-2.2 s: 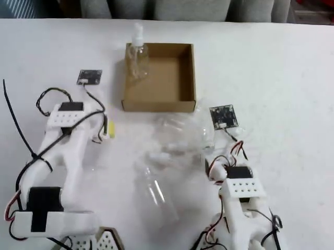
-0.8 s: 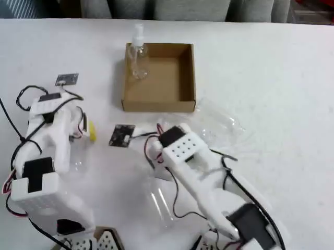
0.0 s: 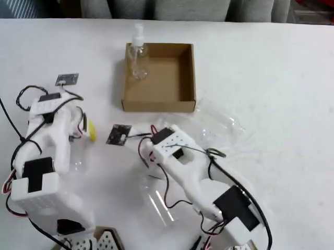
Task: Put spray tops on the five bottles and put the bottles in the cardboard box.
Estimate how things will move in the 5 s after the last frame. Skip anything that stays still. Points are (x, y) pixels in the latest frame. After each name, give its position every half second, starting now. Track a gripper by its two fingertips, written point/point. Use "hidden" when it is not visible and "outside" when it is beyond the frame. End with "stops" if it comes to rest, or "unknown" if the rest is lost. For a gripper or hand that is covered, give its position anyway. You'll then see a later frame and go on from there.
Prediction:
clear plastic bottle: (78, 146) (79, 146) (82, 143) (97, 132) (111, 121) (124, 116) (126, 129) stops
white spray top: hidden hidden hidden hidden hidden (231, 59) (164, 33) (142, 29) (147, 31) (145, 55) (139, 79)
left gripper: (67, 140)/(91, 136) (68, 139)/(92, 136) (72, 135)/(97, 134) (87, 121)/(116, 122) (103, 107)/(135, 110) (117, 99)/(150, 105) (122, 110)/(151, 120) stops
right gripper: (158, 162)/(160, 152) (164, 156)/(170, 147) (174, 145)/(182, 138) (193, 117)/(207, 113) (213, 89)/(231, 89) (213, 60)/(238, 61) (143, 36)/(176, 30) (125, 31)/(152, 23) (131, 31)/(156, 25) (130, 56)/(153, 50) (126, 82)/(147, 75)

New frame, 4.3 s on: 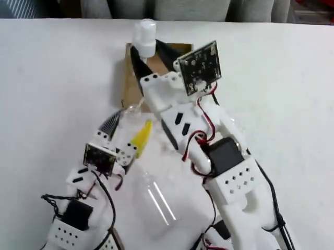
clear plastic bottle: (126, 129) (126, 129) (126, 129) (126, 129) (126, 129) (126, 129) (126, 129) (126, 130) (126, 128) (121, 120) (118, 98)
white spray top: (147, 45) (141, 70) (135, 94) (138, 100) (139, 102) (139, 102) (136, 102) (135, 103) (136, 102) (127, 97) (120, 72)
left gripper: (122, 110)/(151, 119) (122, 110)/(151, 120) (122, 110)/(151, 120) (122, 110)/(151, 120) (122, 110)/(151, 120) (122, 110)/(151, 119) (122, 110)/(151, 120) (123, 110)/(151, 121) (123, 107)/(151, 117) (115, 97)/(147, 106) (109, 72)/(146, 81)
right gripper: (132, 45)/(156, 40) (128, 72)/(149, 65) (124, 98)/(143, 91) (129, 103)/(155, 88) (147, 98)/(154, 95) (161, 88)/(167, 87) (153, 89)/(158, 88) (160, 101)/(165, 100) (193, 125)/(199, 125) (214, 140)/(219, 140) (222, 140)/(227, 141)

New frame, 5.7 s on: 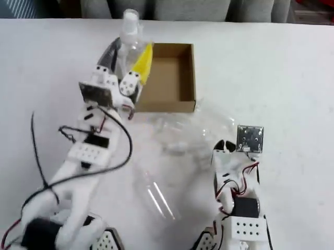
clear plastic bottle: (129, 60) (130, 64) (131, 68) (132, 70) (134, 73) (135, 76) (137, 81) (138, 83) stops
white spray top: (130, 27) (131, 34) (131, 41) (133, 44) (137, 48) (139, 52) (139, 59) (139, 63) stops
left gripper: (119, 37)/(151, 43) (122, 44)/(150, 47) (125, 51)/(148, 51) (126, 54)/(149, 54) (127, 57)/(151, 58) (130, 59)/(154, 63) (130, 61)/(162, 69) (128, 65)/(167, 77) (124, 70)/(165, 83) (115, 80)/(159, 94) (102, 104)/(153, 119)

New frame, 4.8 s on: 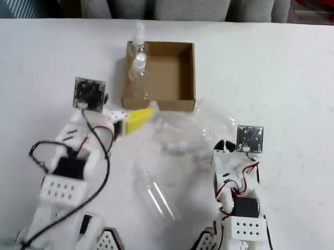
clear plastic bottle: (157, 198) (157, 198) (157, 198) (157, 198) (157, 198) (157, 198) (157, 198) hidden (139, 156) (149, 153) (149, 151)
left gripper: (108, 94)/(155, 108) (97, 116)/(135, 126) (88, 136)/(105, 138) (68, 140)/(82, 140) (54, 137)/(67, 135) stops
right gripper: (222, 140)/(227, 141) (221, 143)/(226, 143) (219, 147)/(225, 147) (194, 152)/(202, 148) (169, 170)/(181, 160) (150, 189)/(167, 172) (143, 199)/(162, 184) (139, 171)/(159, 159) (127, 149)/(150, 147) (136, 145)/(162, 143) (173, 137)/(197, 134)

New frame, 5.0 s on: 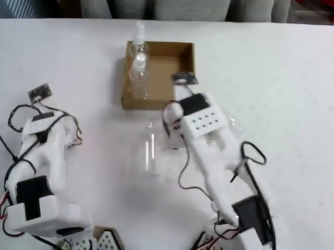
clear plastic bottle: (149, 151) (148, 153) (148, 153) (148, 153) (145, 152) (141, 151) (143, 150) (145, 149) (142, 149) (134, 153) (111, 159)
left gripper: (54, 136)/(67, 134) (77, 135)/(92, 134) (112, 140)/(130, 142) (139, 143)/(159, 147) (136, 140)/(157, 143) (135, 138)/(158, 141) (133, 138)/(161, 141) (132, 138)/(164, 142) (131, 139)/(159, 143) (127, 142)/(152, 145) (104, 147)/(130, 147)
right gripper: (173, 137)/(197, 134) (222, 136)/(242, 140) (229, 142)/(247, 145) (235, 146)/(251, 149) (234, 147)/(250, 150) (234, 147)/(250, 150) (234, 147)/(250, 150) (234, 147)/(250, 150) (234, 147)/(250, 150) (233, 147)/(249, 149) (214, 150)/(229, 144)

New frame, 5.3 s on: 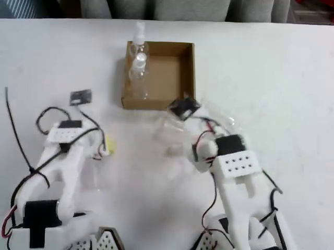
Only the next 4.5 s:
clear plastic bottle: (92, 162) (93, 161) (93, 160) (93, 160) (96, 155) (115, 139) (133, 138) (141, 146) stops
white spray top: (182, 149) hidden hidden hidden hidden (220, 84) (218, 79) (183, 73) (149, 74) (147, 78)
clear plastic bottle: (185, 130) (185, 130) (185, 130) (182, 133) (180, 135) (180, 135) (180, 135) (180, 135) hidden hidden
left gripper: (85, 151)/(111, 149) (81, 150)/(107, 147) (79, 149)/(105, 146) (79, 149)/(105, 145) (84, 143)/(109, 141) (105, 123)/(135, 126) (127, 118)/(159, 124) (138, 123)/(166, 134) (137, 123)/(163, 138) (136, 123)/(161, 138)
right gripper: (197, 153)/(209, 140) (186, 157)/(191, 140) (181, 156)/(183, 143) (193, 138)/(199, 130) (197, 119)/(208, 114) (203, 89)/(220, 86) (206, 68)/(225, 63) (171, 63)/(191, 57) (134, 64)/(157, 58) (132, 69)/(155, 64)

